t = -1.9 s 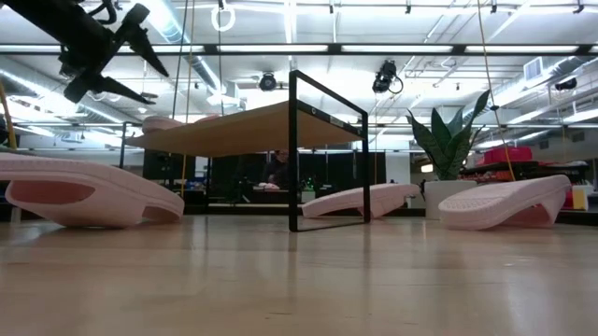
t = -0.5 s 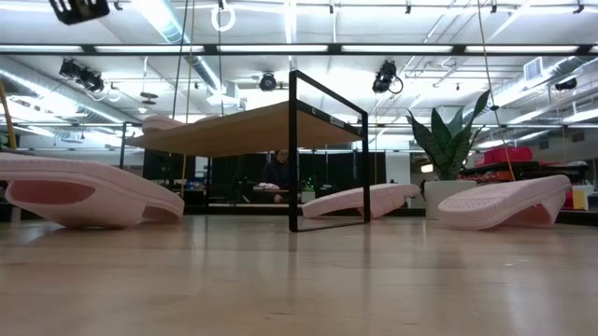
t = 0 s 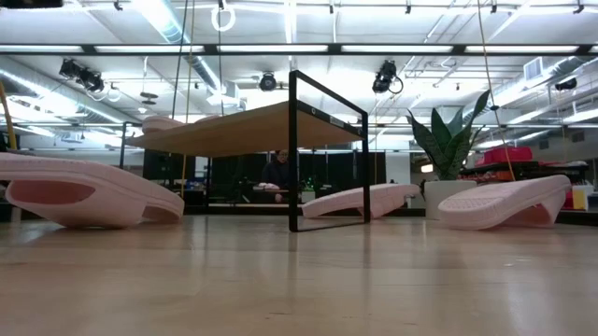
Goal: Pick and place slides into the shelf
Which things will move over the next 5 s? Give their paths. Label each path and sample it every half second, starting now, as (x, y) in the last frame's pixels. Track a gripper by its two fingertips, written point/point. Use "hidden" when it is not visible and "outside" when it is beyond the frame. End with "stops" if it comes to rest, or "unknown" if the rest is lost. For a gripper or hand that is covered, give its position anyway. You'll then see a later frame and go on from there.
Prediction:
robot's left gripper: outside outside outside outside (9, 20)/outside (61, 30)/(48, 10) (67, 36)/(54, 17) (41, 70)/outside (23, 129)/outside (17, 140)/outside (34, 180)/outside

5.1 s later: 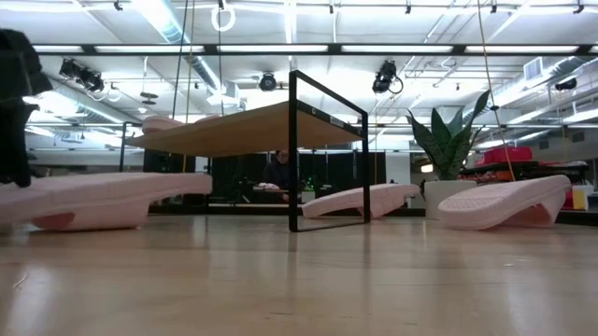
pink slide sandal: (96, 198) (100, 197) (107, 192) (108, 193) (116, 194) (89, 177) (28, 147) (198, 7) (253, 3) (263, 5) (270, 5)
robot's left gripper: (32, 186)/outside (28, 177)/outside (47, 154)/(12, 182) (66, 167)/(32, 201) (58, 181)/(44, 203) outside outside outside outside outside outside

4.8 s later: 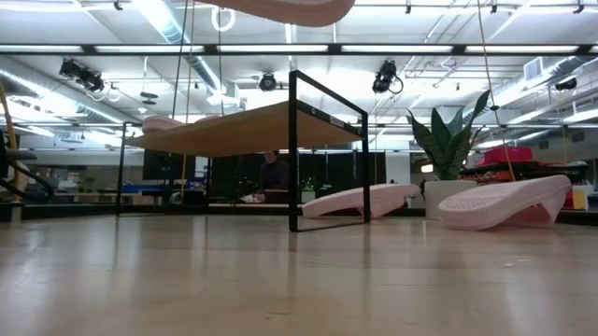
pink slide sandal: (271, 4) (268, 7) (264, 11) (262, 13) (266, 7) (268, 5) (273, 22) (254, 17) (240, 12) (235, 8) hidden
robot's right gripper: outside outside outside outside outside outside (296, 33)/(300, 42) (278, 41)/(280, 50) (271, 7)/(275, 16) outside/(258, 3) outside

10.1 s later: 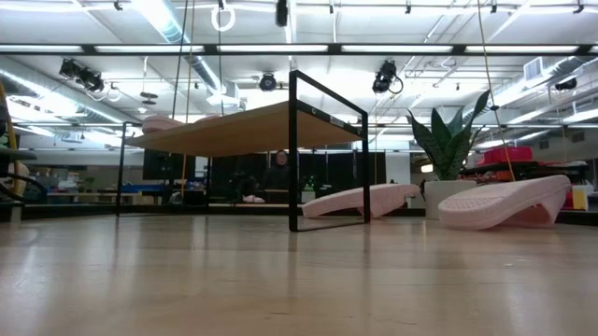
pink slide sandal: hidden (297, 21) (260, 63) (236, 90) (234, 95) (232, 101) (231, 102) (229, 102) (225, 105) (212, 115) (207, 119)
robot's left gripper: outside (271, 26)/(274, 17) (223, 68)/(228, 62) (204, 87)/(210, 82) (194, 100)/(200, 97) (195, 101)/(203, 97) (206, 98)/(213, 94) (200, 101)/(207, 97) (194, 102)/(205, 97) (193, 109)/(208, 103) (201, 114)/(214, 110)

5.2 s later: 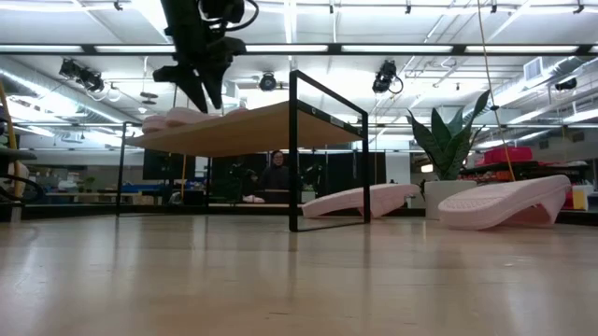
robot's left gripper: (207, 112)/(219, 108) (226, 52)/(236, 44) (235, 11)/(243, 1) outside outside outside outside outside stops
robot's right gripper: outside outside outside/(412, 2) (457, 19)/(478, 32) (482, 44)/(509, 53) (495, 59)/(524, 69) (519, 66)/(550, 75) (535, 103)/(571, 113) (529, 133)/(566, 138) (526, 142)/(560, 146) (531, 162)/(564, 163)

